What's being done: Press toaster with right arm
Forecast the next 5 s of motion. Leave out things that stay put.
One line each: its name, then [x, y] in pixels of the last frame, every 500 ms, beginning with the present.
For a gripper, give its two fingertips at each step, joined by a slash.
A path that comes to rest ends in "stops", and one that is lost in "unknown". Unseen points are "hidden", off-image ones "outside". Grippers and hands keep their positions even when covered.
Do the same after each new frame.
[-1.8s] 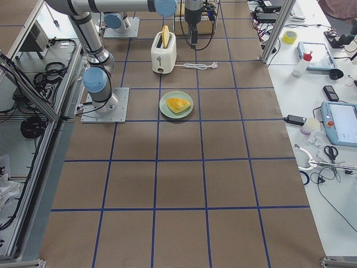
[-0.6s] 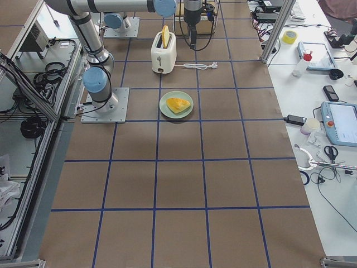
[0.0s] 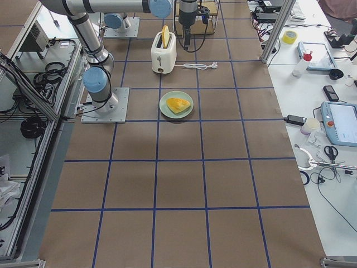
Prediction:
black gripper: [186, 50]/[186, 49] [174, 51]/[174, 50] [166, 53]/[166, 52] [163, 56]/[163, 55] [160, 60]/[159, 58] [159, 60]/[158, 59] [159, 61]/[158, 60] [159, 62]/[158, 60] [159, 62]/[158, 61] stops

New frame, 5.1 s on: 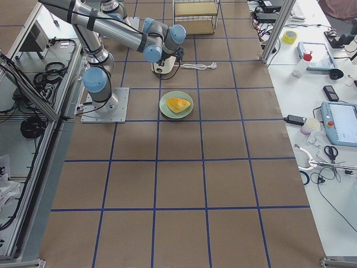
black gripper: [158, 65]/[158, 64] [158, 66]/[157, 65] [157, 67]/[157, 66] [163, 61]/[162, 60] [168, 56]/[168, 55] [177, 52]/[177, 51] [189, 49]/[189, 48] [199, 47]/[199, 46] [199, 44]/[199, 42] stops

